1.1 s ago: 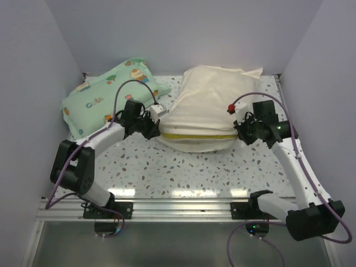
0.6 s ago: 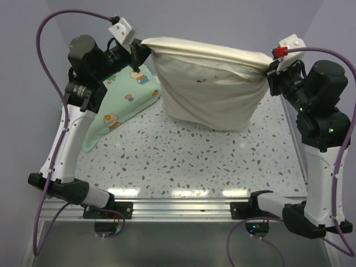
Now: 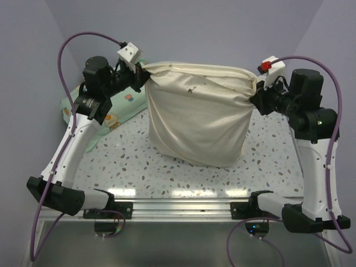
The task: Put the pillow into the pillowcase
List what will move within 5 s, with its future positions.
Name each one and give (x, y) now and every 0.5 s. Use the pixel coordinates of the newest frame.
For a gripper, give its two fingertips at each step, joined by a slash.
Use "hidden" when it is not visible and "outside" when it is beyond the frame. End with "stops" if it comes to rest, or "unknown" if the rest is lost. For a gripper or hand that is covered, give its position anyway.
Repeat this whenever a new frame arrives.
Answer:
cream pillowcase: (199, 110) (204, 87) (206, 70) (204, 83) (219, 88) (239, 87) (215, 128) (205, 137) (213, 131) (224, 123) (225, 121)
robot's left gripper: (153, 72)/(153, 72) (149, 51)/(149, 51) (137, 14)/(137, 14) (150, 14)/(150, 14) (195, 16)/(195, 16) (179, 50)/(179, 50) (136, 102)/(136, 107) (142, 100)/(144, 116) (173, 138)/(179, 148) (172, 94)/(183, 106) (140, 86)/(157, 98)
robot's right gripper: (252, 98)/(253, 98) (279, 65)/(279, 65) (301, 30)/(302, 30) (297, 34)/(298, 34) (329, 5)/(329, 5) (287, 73)/(287, 73) (199, 167)/(205, 152) (218, 131)/(233, 121) (244, 138)/(260, 129) (245, 146)/(260, 138) (241, 119)/(259, 113)

